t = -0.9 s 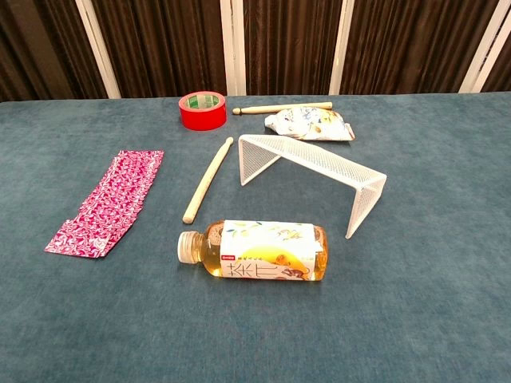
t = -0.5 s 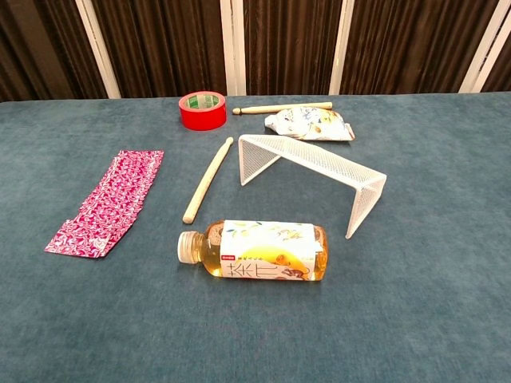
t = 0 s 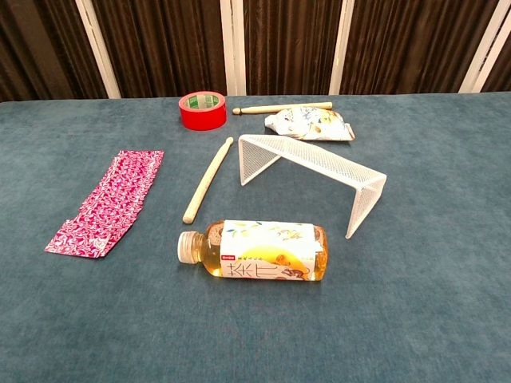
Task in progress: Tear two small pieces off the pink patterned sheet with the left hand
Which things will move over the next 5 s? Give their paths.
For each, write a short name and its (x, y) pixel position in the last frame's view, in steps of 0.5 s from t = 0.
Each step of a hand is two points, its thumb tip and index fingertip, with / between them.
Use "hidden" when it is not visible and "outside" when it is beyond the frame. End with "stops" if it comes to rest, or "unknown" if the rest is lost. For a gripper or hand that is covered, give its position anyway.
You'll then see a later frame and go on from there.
pink patterned card: (81, 239) (81, 239) (81, 239) (81, 239) (81, 239) (81, 239) (81, 239) (82, 240) (81, 247) (73, 253) (65, 270)
left robot hand: outside outside outside outside (0, 219)/(31, 191) (0, 245)/(49, 224) (19, 250)/(77, 230) (29, 254)/(88, 236) (27, 262)/(87, 243) (11, 272)/(73, 252) (1, 291)/(65, 269)

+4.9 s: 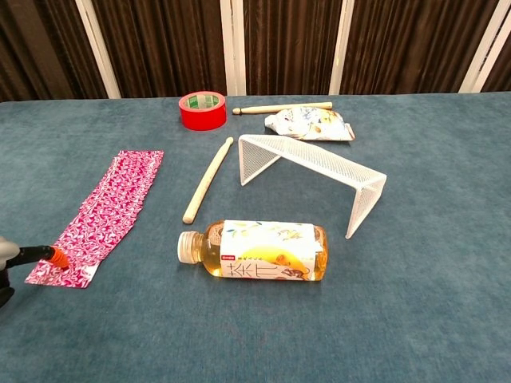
pink patterned card: (66, 266) (57, 283) (53, 286) stops
pink patterned card: (88, 238) (88, 238) (88, 238) (88, 238) (88, 239) (88, 242) (71, 241) (38, 241) (13, 242) stops
left robot hand: (2, 288)/(66, 266) (0, 302)/(57, 281) (0, 280)/(65, 253) (16, 262)/(78, 241) (30, 250)/(89, 232) (30, 257)/(89, 238) (15, 258)/(73, 239) (0, 258)/(39, 239) (0, 254)/(14, 234) outside outside

